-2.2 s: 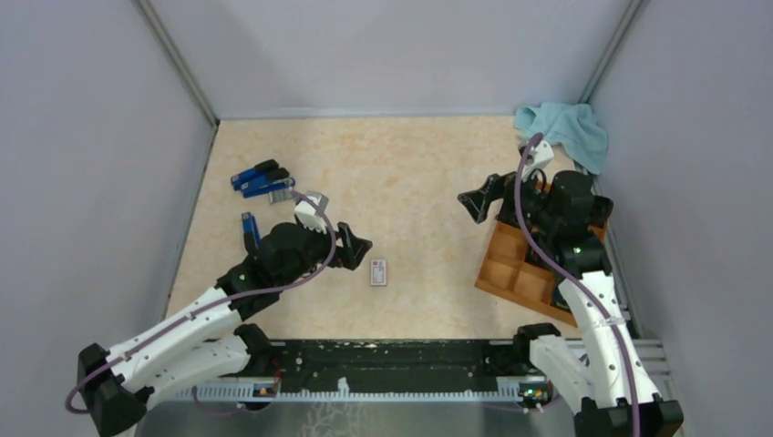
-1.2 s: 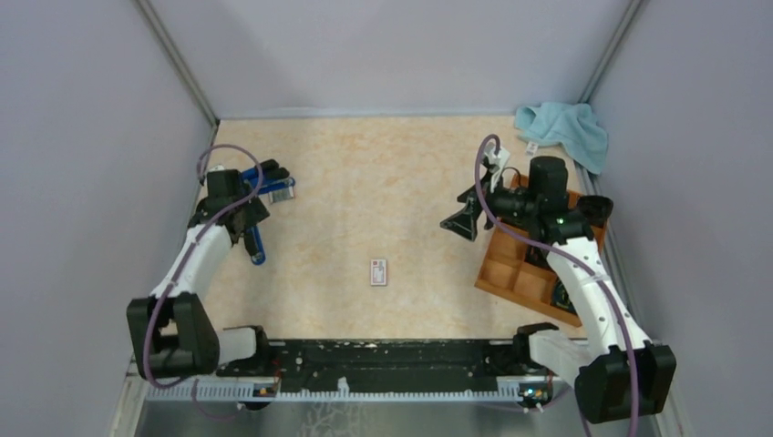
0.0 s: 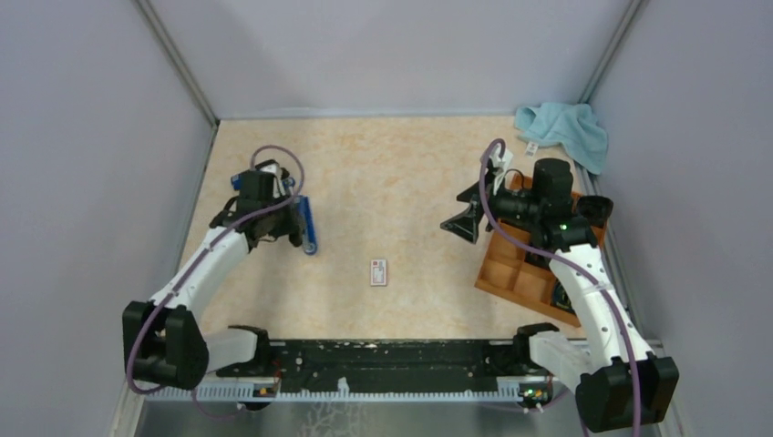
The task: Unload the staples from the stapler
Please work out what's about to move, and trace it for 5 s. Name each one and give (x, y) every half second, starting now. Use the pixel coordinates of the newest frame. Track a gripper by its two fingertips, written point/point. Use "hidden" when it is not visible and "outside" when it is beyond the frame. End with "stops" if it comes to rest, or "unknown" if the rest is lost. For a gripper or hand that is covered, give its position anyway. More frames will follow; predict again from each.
blue and black stapler: (304, 226) (378, 202) (397, 212) (412, 221) (412, 221) (412, 221) (412, 221) (414, 225) (424, 235) (436, 241) (436, 241)
robot's left gripper: (294, 227)/(303, 224) (369, 198)/(375, 202) (405, 216)/(408, 223) (402, 201)/(413, 217) (358, 234)/(377, 250) (373, 218)/(377, 219) (378, 219)/(378, 219) (392, 222)/(392, 222) (414, 249)/(414, 249) (432, 256)/(432, 256) (403, 250)/(409, 253)
robot's right gripper: (441, 223)/(456, 197) (440, 228)/(453, 200) (451, 226)/(463, 197) (452, 230)/(462, 199) (445, 252)/(446, 216) (437, 242)/(447, 214) (440, 236)/(454, 212) (439, 233)/(453, 210) (436, 231)/(451, 211) (435, 229)/(453, 215) (427, 238)/(446, 222)

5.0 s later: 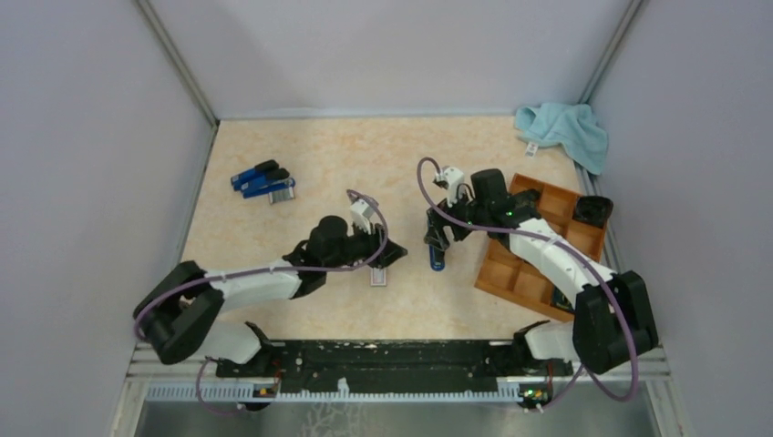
blue and black stapler: (436, 241) (436, 241) (433, 246) (430, 251) (430, 250) (434, 248) (441, 241) (430, 218) (408, 203) (413, 196) (420, 196)
robot's left gripper: (399, 247)/(407, 251) (360, 244)/(381, 253) (362, 246)/(381, 255) (360, 254)/(378, 263) (361, 253)/(378, 262) (364, 253)/(380, 263) (373, 255)/(385, 269) (385, 252)/(393, 264) (408, 231)/(415, 233) (420, 222)/(424, 223) (426, 222)/(429, 226)
robot's right gripper: (426, 239)/(445, 222) (427, 247)/(443, 233) (432, 248)/(439, 240) (432, 259)/(441, 244) (438, 258)/(444, 247) (440, 259)/(445, 251) (450, 229)/(456, 223) (440, 216)/(446, 212) (428, 193)/(430, 192) (433, 187)/(433, 187) (444, 188)/(444, 188)

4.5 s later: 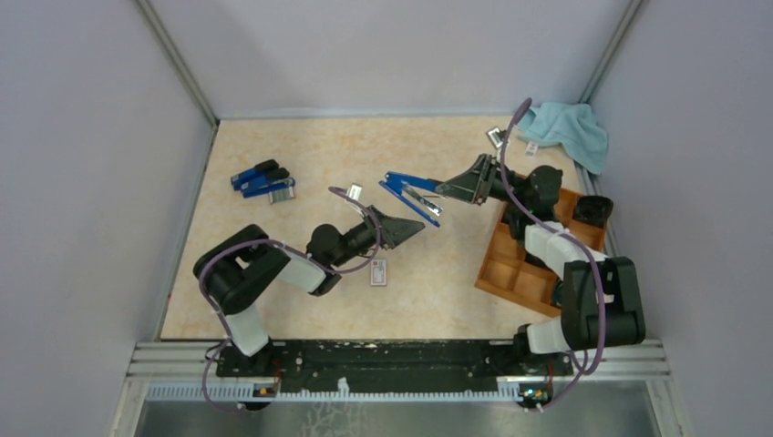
blue and black stapler: (413, 196) (420, 196) (419, 196) (425, 202) (436, 210) (441, 211) (442, 208) (428, 190) stops
robot's left gripper: (419, 223)/(424, 224) (428, 221)/(431, 225) (438, 215)/(441, 218) (419, 227)/(422, 233) (400, 218)/(405, 227) (394, 218)/(394, 218) (396, 222)/(404, 241) (413, 215)/(421, 217) (426, 199)/(433, 198) (433, 195)/(436, 193) (436, 189)/(437, 188)
robot's right gripper: (436, 186)/(436, 186) (443, 188)/(443, 188) (441, 190)/(441, 190) (438, 199)/(438, 195) (441, 208)/(443, 200) (464, 214)/(467, 207) (443, 194)/(447, 190) (437, 175)/(438, 175) stops

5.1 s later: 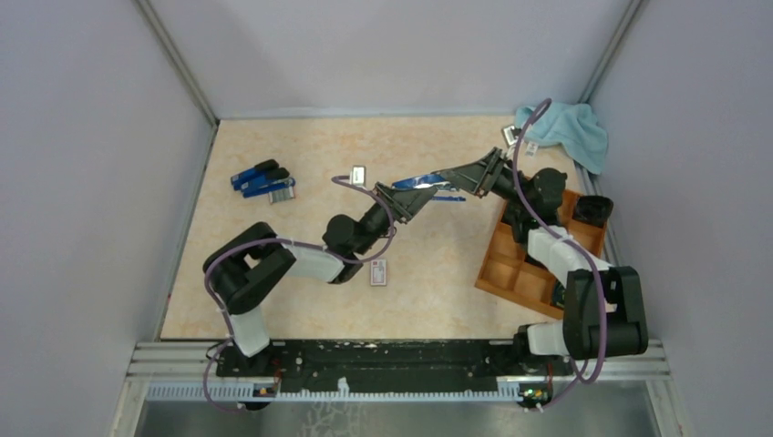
blue and black stapler: (426, 187) (401, 211) (396, 216) (401, 226) (396, 226) (404, 215) (406, 211) (406, 210) (410, 211) (415, 211) (417, 210)
robot's left gripper: (436, 189)/(437, 188) (408, 213)/(410, 216) (398, 213)/(400, 223) (407, 227)/(408, 239) (405, 226)/(407, 241) (390, 223)/(395, 252) (401, 223)/(406, 250) (408, 230)/(410, 240) (392, 224)/(396, 236) (386, 225)/(390, 236) (384, 220)/(388, 231)
robot's right gripper: (440, 172)/(441, 173) (436, 197)/(442, 183) (430, 240)/(431, 209) (415, 252)/(412, 229) (410, 244)/(409, 235) (412, 233)/(413, 226) (412, 231)/(411, 224) (413, 230)/(412, 223) (424, 230)/(425, 222) (439, 235)/(440, 226) (442, 229)/(444, 220)

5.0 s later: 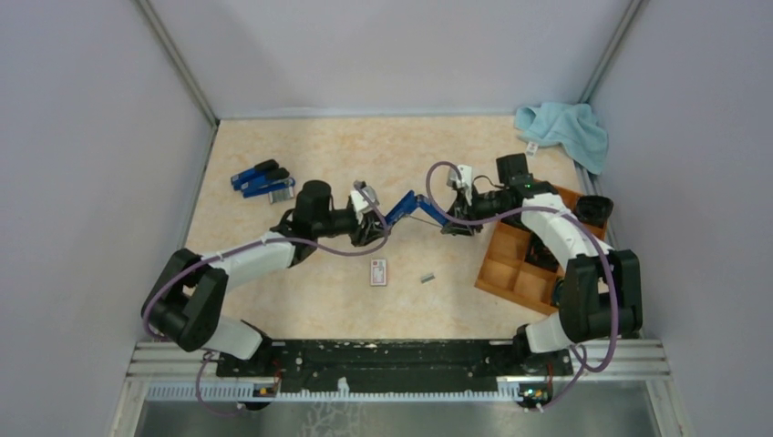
blue and black stapler: (417, 210) (421, 194) (440, 173) (460, 162) stops
robot's left gripper: (385, 220)/(389, 231) (413, 220)/(418, 238) (357, 225)/(374, 243) (336, 244)/(359, 252) (335, 237)/(360, 244) (328, 195)/(347, 187) (287, 171)/(296, 151) (275, 181)/(284, 161) (277, 188)/(284, 170) (276, 191)/(283, 174) (262, 199)/(270, 182)
robot's right gripper: (442, 228)/(443, 220) (422, 213)/(423, 206) (449, 173)/(455, 169) (462, 177)/(469, 173) (454, 176)/(472, 167) (441, 177)/(460, 152) (431, 205)/(441, 183) stops

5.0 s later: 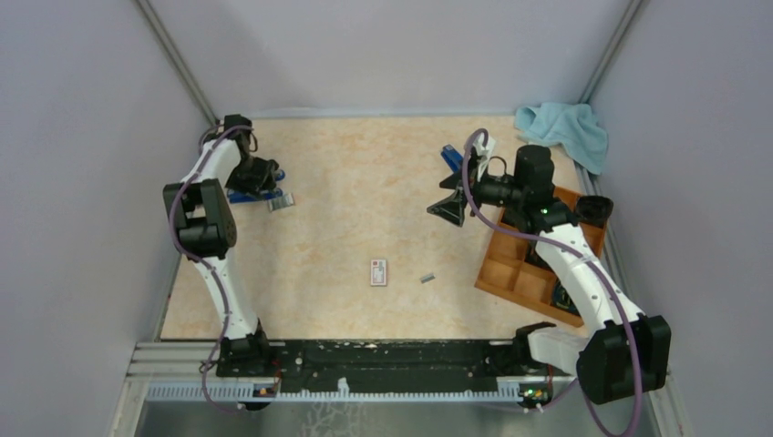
blue and black stapler: (255, 193) (250, 194) (251, 195) (254, 195) (258, 194) (344, 196) (373, 204) (395, 216) (400, 219) (400, 221) (400, 232)
robot's left gripper: (262, 199)/(270, 182) (254, 200)/(260, 185) (255, 197)/(258, 189) (253, 201)/(256, 193) (259, 198)/(263, 189) (340, 205)/(344, 201) (371, 215)/(372, 218) (391, 227)/(391, 233) (398, 231)/(397, 238) (394, 231)/(393, 239) (380, 250)/(380, 259)
robot's right gripper: (427, 208)/(438, 184) (427, 208)/(438, 184) (427, 208)/(438, 184) (427, 208)/(438, 184) (426, 209)/(437, 185) (421, 221)/(427, 198) (414, 227)/(415, 203) (401, 243)/(402, 216) (396, 248)/(395, 229) (397, 241)/(396, 230) (423, 240)/(423, 228)

